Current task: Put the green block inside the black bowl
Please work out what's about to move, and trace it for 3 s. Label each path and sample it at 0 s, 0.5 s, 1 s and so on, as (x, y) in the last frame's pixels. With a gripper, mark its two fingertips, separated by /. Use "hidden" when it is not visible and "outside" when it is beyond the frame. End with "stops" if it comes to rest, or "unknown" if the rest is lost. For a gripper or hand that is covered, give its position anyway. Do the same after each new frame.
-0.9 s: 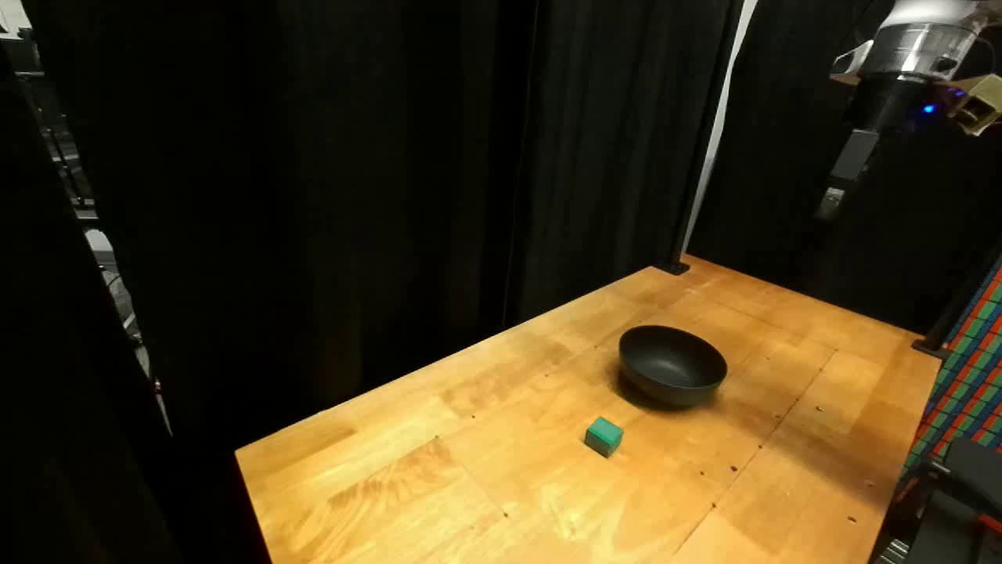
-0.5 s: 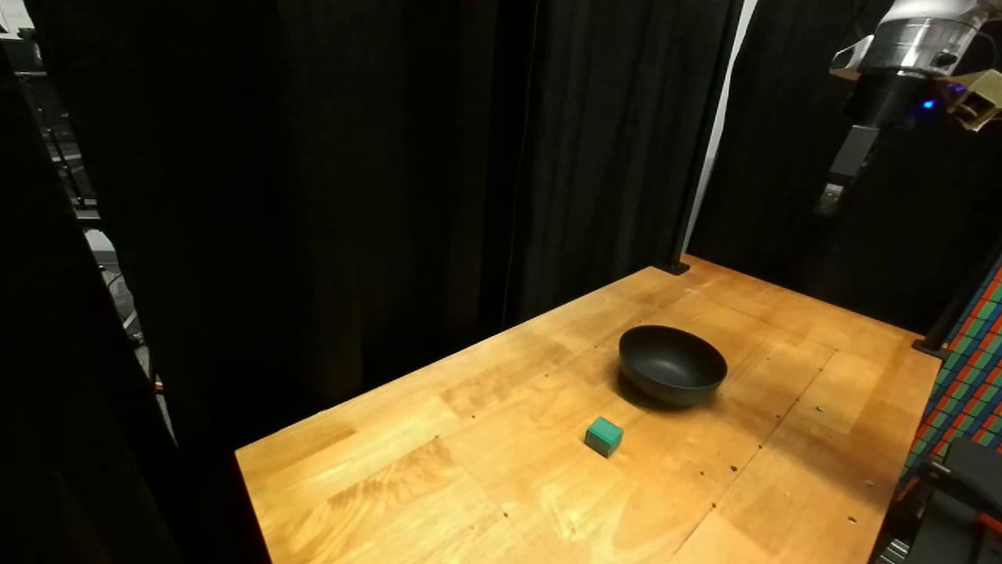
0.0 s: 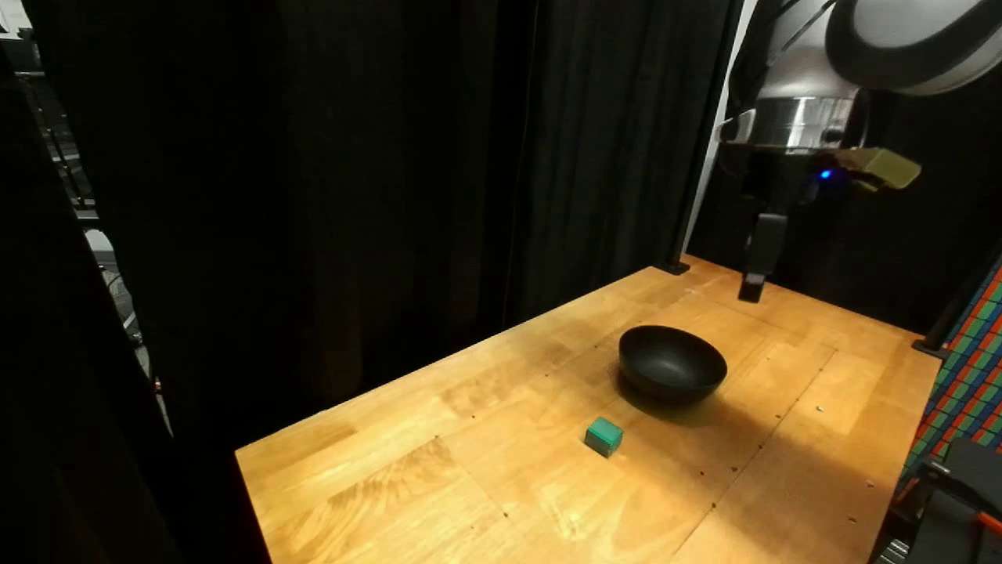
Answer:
green block: (603, 437) (603, 437) (603, 437) (603, 437) (606, 431) (634, 413) (670, 390)
gripper: (752, 279)/(750, 299) (656, 369)/(646, 406) (627, 420)/(613, 461) (612, 413)/(598, 450) (606, 428)/(599, 448) (635, 355)/(628, 371) (669, 301)/(659, 323)

